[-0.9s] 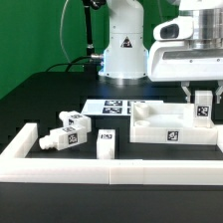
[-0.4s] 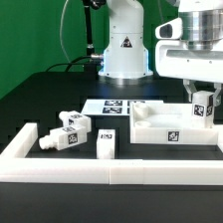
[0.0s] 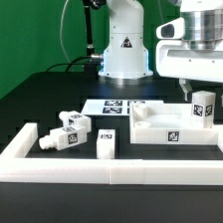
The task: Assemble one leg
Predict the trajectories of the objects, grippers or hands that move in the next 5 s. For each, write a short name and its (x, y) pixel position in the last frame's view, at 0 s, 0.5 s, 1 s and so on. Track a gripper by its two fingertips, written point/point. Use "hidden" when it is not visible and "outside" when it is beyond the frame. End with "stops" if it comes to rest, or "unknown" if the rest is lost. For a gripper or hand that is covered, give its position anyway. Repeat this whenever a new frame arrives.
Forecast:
gripper: (195, 101)/(217, 105) (192, 102)/outside (193, 102)/outside (194, 104)/(219, 99) (202, 103)/(213, 101) (197, 103)/(213, 102) (195, 102)/(211, 103) (193, 102)/(206, 103) (198, 101)/(206, 104) (196, 99)/(218, 105) (193, 100)/outside

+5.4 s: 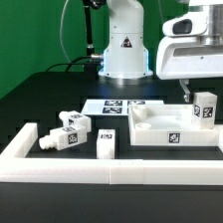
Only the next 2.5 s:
white table leg: (204, 111) (204, 111) (204, 111) (203, 111) (200, 111) (199, 111)
gripper: (194, 101)/outside (191, 104)/(221, 100) (197, 103)/(212, 102) (196, 102)/(212, 102) (194, 102)/(209, 104) (190, 99)/(211, 101)

